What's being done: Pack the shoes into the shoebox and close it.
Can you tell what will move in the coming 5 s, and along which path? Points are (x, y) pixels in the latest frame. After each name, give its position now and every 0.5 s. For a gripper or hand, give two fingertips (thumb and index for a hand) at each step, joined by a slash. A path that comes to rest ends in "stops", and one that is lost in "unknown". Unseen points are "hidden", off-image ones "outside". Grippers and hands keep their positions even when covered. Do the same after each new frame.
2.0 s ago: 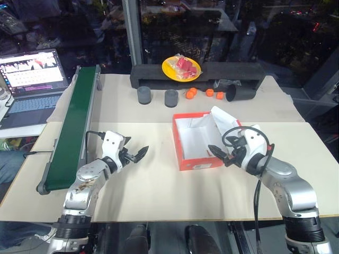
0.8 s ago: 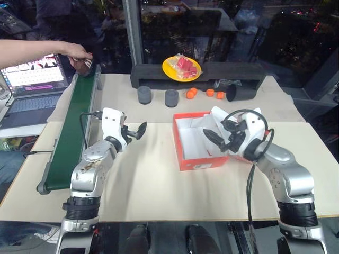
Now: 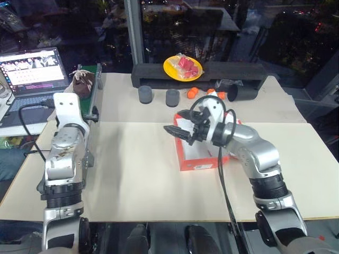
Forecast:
brown shoe with white laces: (83, 84) (79, 99) (76, 116) (85, 110) (166, 76) (188, 81) (192, 78) (194, 106) (198, 130) (211, 140) (214, 142)
left gripper: (95, 106)/(72, 105) (79, 115)/(56, 113) (83, 124)/(63, 120) (93, 116)/(77, 110) (171, 94)/(152, 87) (192, 100)/(171, 91) (191, 102)/(169, 93) (178, 106)/(156, 94) (169, 112)/(149, 98) (172, 118)/(152, 104) (174, 121)/(153, 107)
right gripper: (163, 127)/(177, 113) (152, 128)/(164, 112) (153, 128)/(165, 111) (156, 124)/(169, 108) (192, 67)/(194, 81) (194, 66)/(193, 79) (198, 66)/(197, 74) (196, 95)/(198, 100) (196, 122)/(200, 123) (206, 135)/(209, 133) (204, 134)/(209, 126)

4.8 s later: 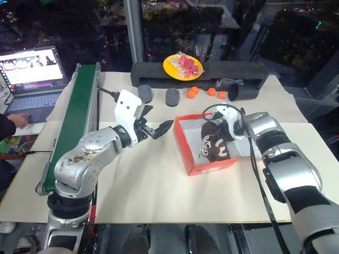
brown shoe with white laces: hidden hidden hidden (43, 33) (67, 53) (80, 72) (77, 83) (73, 97) (69, 115) (63, 137) (62, 149)
left gripper: (174, 120)/(154, 107) (173, 121)/(153, 108) (162, 117)/(142, 105) (144, 108)/(122, 100) (132, 107)/(109, 102) (123, 108)/(100, 105) (109, 109)/(86, 106) (92, 113)/(69, 110) (77, 122)/(56, 117) (67, 140)/(48, 136) (61, 160)/(48, 155)
right gripper: (209, 138)/(211, 134) (198, 130)/(205, 113) (193, 115)/(205, 100) (180, 120)/(191, 104) (167, 130)/(178, 114) (159, 127)/(172, 113) (157, 129)/(169, 114) (152, 131)/(164, 115) (147, 132)/(157, 115) (147, 134)/(156, 117) (146, 137)/(155, 119)
hand on the left: (20, 116)/(31, 114) (18, 117)/(28, 116) (18, 117)/(28, 116) (18, 117)/(29, 116) (19, 117)/(29, 115) (18, 117)/(28, 115) (17, 117)/(27, 115) (17, 118)/(26, 117) (14, 119)/(25, 121) (16, 118)/(26, 118) (19, 117)/(30, 116)
hand on the right: outside outside outside (48, 28)/(50, 23) (42, 18)/(39, 19) outside outside outside outside outside outside

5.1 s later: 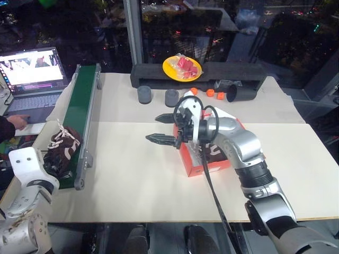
brown shoe with white laces: (212, 144) (212, 144) (210, 144) (210, 144) (210, 144) (210, 144) (210, 144) (210, 144) (210, 145) (208, 146) (206, 148)
brown shoe with white laces: (62, 151) (90, 129) (142, 84) (166, 82) (168, 77) (179, 77) (185, 74) (198, 77) (204, 113) (198, 130) (191, 147)
left gripper: (60, 163)/(49, 158) (87, 136)/(78, 133) (134, 94)/(126, 90) (156, 90)/(148, 87) (157, 84)/(149, 82) (169, 86)/(161, 84) (172, 84)/(162, 82) (160, 87)/(143, 83) (161, 102)/(145, 95) (166, 116)/(152, 106) (172, 130)/(160, 118)
right gripper: (146, 137)/(155, 119) (148, 133)/(158, 116) (164, 72)/(168, 82) (183, 63)/(184, 74) (194, 68)/(196, 80) (189, 68)/(190, 78) (190, 65)/(191, 74) (202, 68)/(202, 76) (201, 102)/(205, 106) (194, 119)/(198, 120) (186, 137)/(192, 135)
hand on the left: (20, 117)/(30, 116) (21, 116)/(31, 115) (17, 117)/(27, 116) (13, 115)/(22, 114) (13, 116)/(23, 116) (14, 115)/(24, 115) (16, 115)/(26, 117) (16, 114)/(27, 116) (16, 115)/(26, 114) outside outside

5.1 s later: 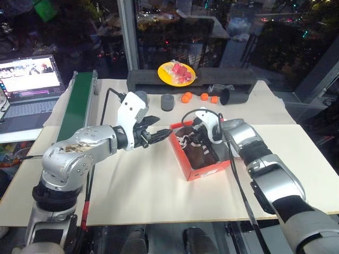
brown shoe with white laces: (207, 148) (212, 149) (214, 150) (214, 149) (213, 148) (213, 148) (213, 148) hidden hidden hidden hidden
brown shoe with white laces: (192, 147) (197, 148) (200, 149) (201, 148) (200, 148) (200, 148) (200, 148) (193, 146) hidden hidden hidden
red shoebox with hinged lid: (202, 149) (206, 150) (208, 150) (209, 149) (208, 148) (208, 148) (207, 148) (201, 144) stops
left gripper: (173, 131)/(160, 119) (174, 131)/(162, 120) (176, 134)/(166, 121) (178, 137)/(170, 123) (180, 139)/(174, 125) (178, 139)/(172, 124) (176, 139)/(171, 124) (177, 139)/(171, 123) (177, 136)/(171, 121) (176, 137)/(169, 122) (171, 133)/(161, 122)
right gripper: (188, 138)/(193, 135) (193, 139)/(198, 135) (212, 154)/(224, 142) (244, 165)/(262, 152) (265, 180)/(289, 169) (253, 169)/(272, 161) (242, 158)/(257, 153) (225, 139)/(241, 140) (189, 132)/(203, 129) (181, 143)/(193, 136) (231, 137)/(251, 130)

